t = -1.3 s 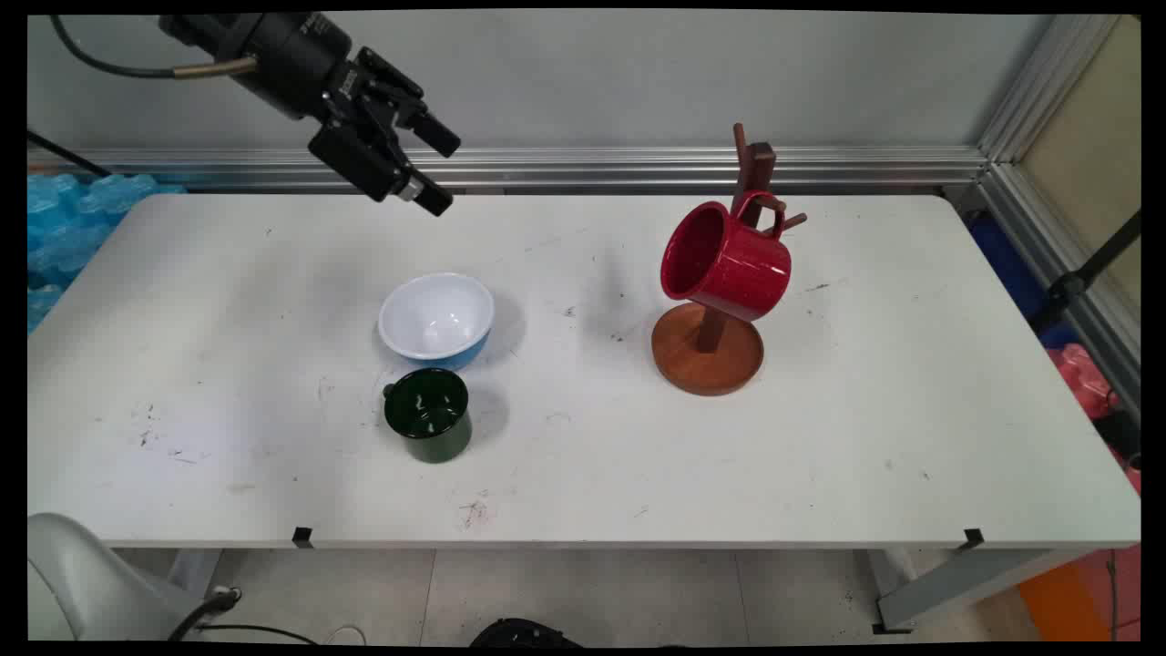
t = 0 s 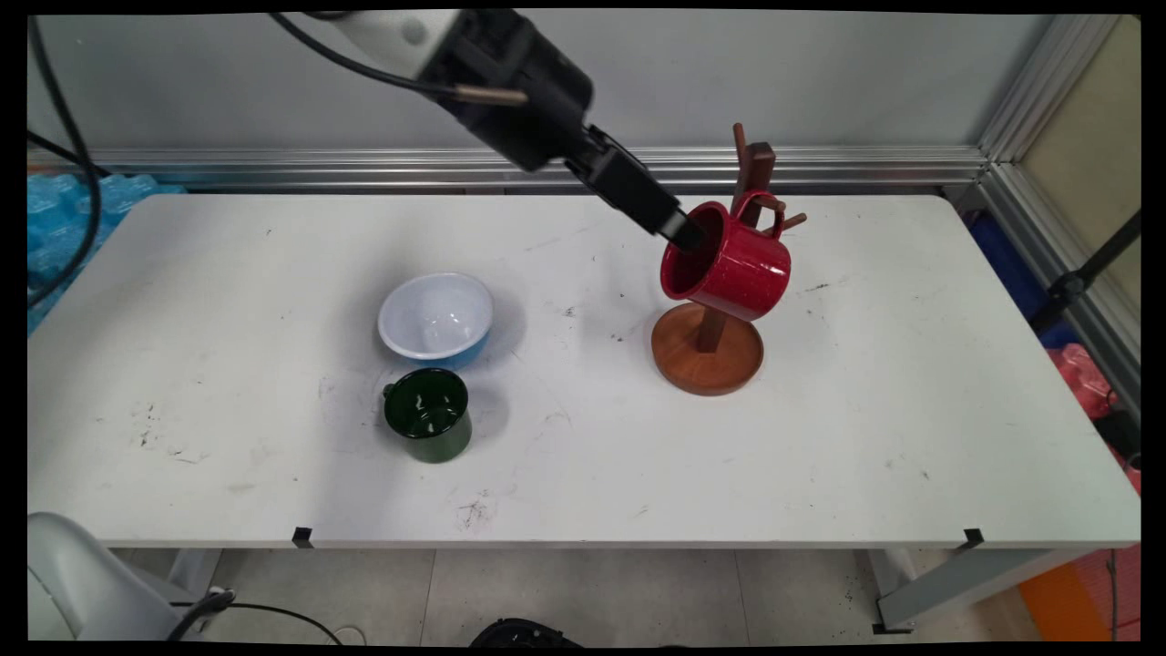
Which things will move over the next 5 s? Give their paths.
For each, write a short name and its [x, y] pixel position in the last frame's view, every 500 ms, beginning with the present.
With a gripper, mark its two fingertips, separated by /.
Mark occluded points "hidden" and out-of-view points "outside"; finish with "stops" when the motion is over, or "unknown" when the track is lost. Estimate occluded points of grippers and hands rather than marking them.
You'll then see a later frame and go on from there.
red mug: [727, 257] [727, 257] [727, 257] [728, 257] [729, 257] [728, 258] [727, 258] [732, 260] [739, 257] [747, 253] [757, 254]
black robot gripper: [696, 241]/[661, 220] [744, 277]/[702, 255] [761, 300]/[719, 274] [762, 302]/[732, 282] [760, 301]/[744, 289] [756, 300]/[742, 290] [752, 299]/[739, 290] [757, 299]/[743, 290] [764, 295]/[750, 286] [773, 292]/[759, 283] [785, 294]/[770, 285]

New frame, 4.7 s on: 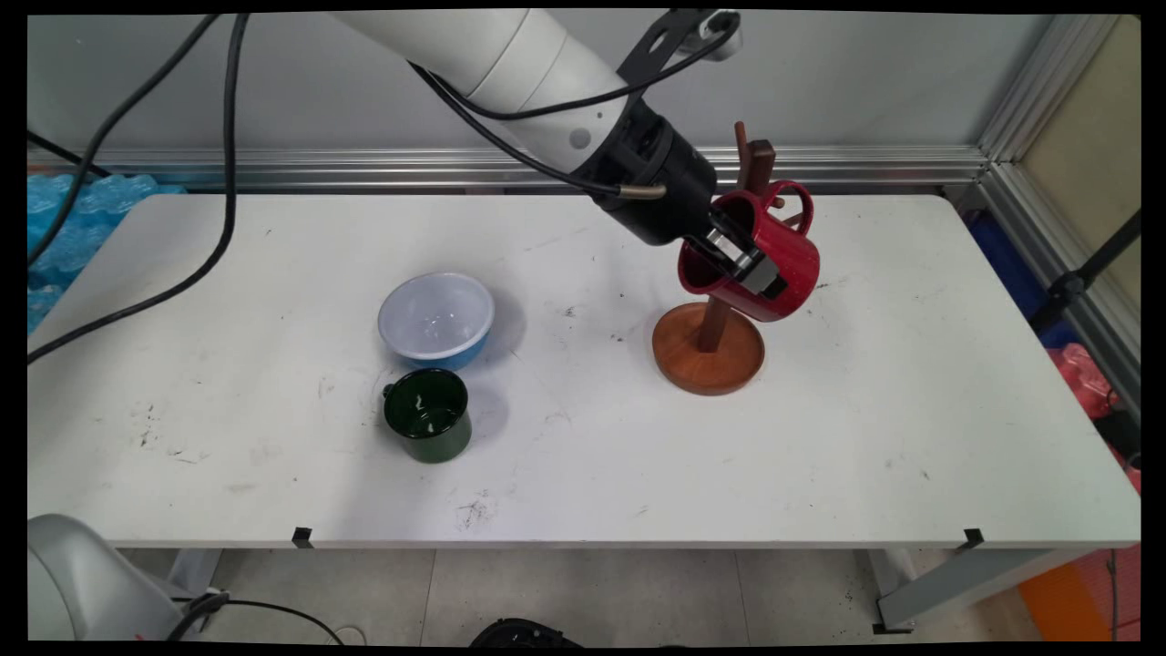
red mug: [751, 251] [763, 257] [765, 262] [712, 261] [627, 239] [546, 194] [505, 164] [500, 169] [504, 197] [505, 221] [505, 238]
black robot gripper: [778, 292]/[763, 282] [792, 297]/[775, 288] [794, 304]/[778, 295] [739, 305]/[726, 295] [647, 281]/[639, 272] [560, 234]/[556, 225] [512, 200]/[512, 193] [502, 206]/[503, 198] [498, 231]/[500, 224] [493, 254]/[495, 247] [488, 269]/[490, 262]

